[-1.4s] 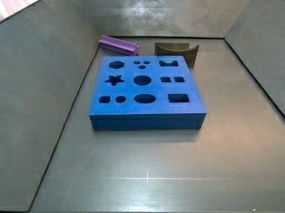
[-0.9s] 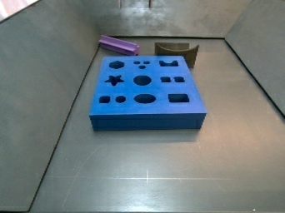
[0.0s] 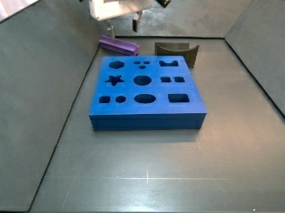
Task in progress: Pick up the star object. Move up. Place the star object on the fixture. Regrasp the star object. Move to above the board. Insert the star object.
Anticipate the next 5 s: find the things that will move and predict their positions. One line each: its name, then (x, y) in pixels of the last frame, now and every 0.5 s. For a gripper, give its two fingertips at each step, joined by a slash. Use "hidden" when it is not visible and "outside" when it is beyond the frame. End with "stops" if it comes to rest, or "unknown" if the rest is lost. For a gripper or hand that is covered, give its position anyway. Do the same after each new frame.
purple star peg: (119, 45) (120, 46) (122, 46) (123, 46) (123, 46) (121, 44) (121, 33) (121, 22) (119, 9) hidden (133, 1)
gripper: (135, 32)/(115, 39) (137, 39)/(118, 46) (135, 47)/(117, 54) (131, 50)/(123, 53) (131, 49)/(123, 52) (130, 49)/(122, 52) (129, 38)/(121, 41) (130, 27)/(121, 30) (129, 15)/(120, 17) (128, 0)/(118, 2) (136, 2)/(125, 4)

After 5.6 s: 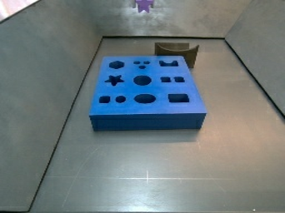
purple star peg: (143, 4) (152, 4) (164, 0) (168, 6) (172, 12) (176, 17) (176, 32) (179, 38) (182, 42) stops
gripper: (151, 8)/(138, 8) (160, 9)/(147, 9) (172, 5)/(158, 6) (181, 5)/(166, 6) (189, 5)/(175, 6) (186, 23)/(173, 24) (186, 39)/(173, 39) (186, 40)/(174, 40) (197, 30)/(168, 29) (202, 6)/(171, 6) outside

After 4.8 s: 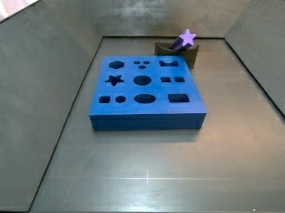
purple star peg: (182, 42) (182, 42) (182, 42) (182, 42) (182, 42) (182, 42) (182, 42) (182, 42) (182, 42) (179, 29) (177, 16)
gripper: outside outside outside outside outside outside outside (201, 5)/(169, 3) (196, 29)/(167, 29) (188, 44)/(172, 45) (185, 27)/(172, 27)

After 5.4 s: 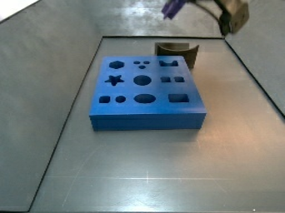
purple star peg: (175, 5) (167, 3) (158, 1) (149, 3) (140, 5) (131, 7) (125, 17) (125, 31) (120, 40) (115, 47) (110, 53)
gripper: (185, 3)/(171, 3) outside outside outside outside outside outside (136, 15)/(117, 13) (119, 32)/(103, 28) (117, 35)/(102, 31) (119, 48)/(105, 44)

